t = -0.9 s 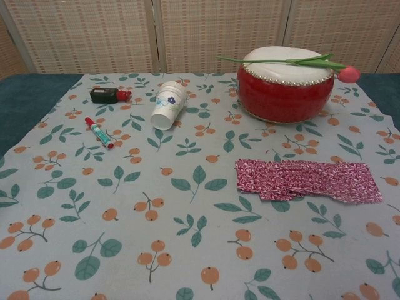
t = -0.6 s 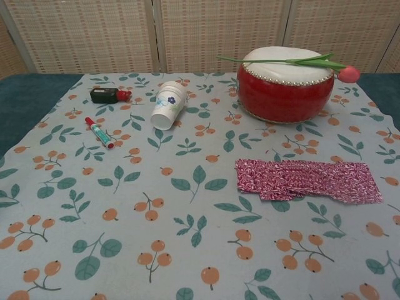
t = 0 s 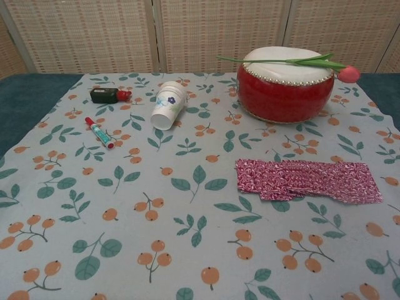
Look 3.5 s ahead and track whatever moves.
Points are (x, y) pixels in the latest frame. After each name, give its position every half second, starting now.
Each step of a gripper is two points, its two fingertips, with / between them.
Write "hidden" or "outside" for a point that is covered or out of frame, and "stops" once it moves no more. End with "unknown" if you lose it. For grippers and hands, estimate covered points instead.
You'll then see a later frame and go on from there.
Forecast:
red patterned playing card: (358, 182) (358, 182) (361, 181) (393, 189) hidden hidden hidden hidden
red patterned playing card: (357, 182) (357, 182) (357, 182) (359, 183) (361, 182) (369, 176) (383, 168) (398, 161)
orange-tipped gripper: outside (357, 178)/(359, 181) (353, 176)/(355, 178) (381, 187)/(383, 189) outside outside (377, 181)/(379, 184) outside

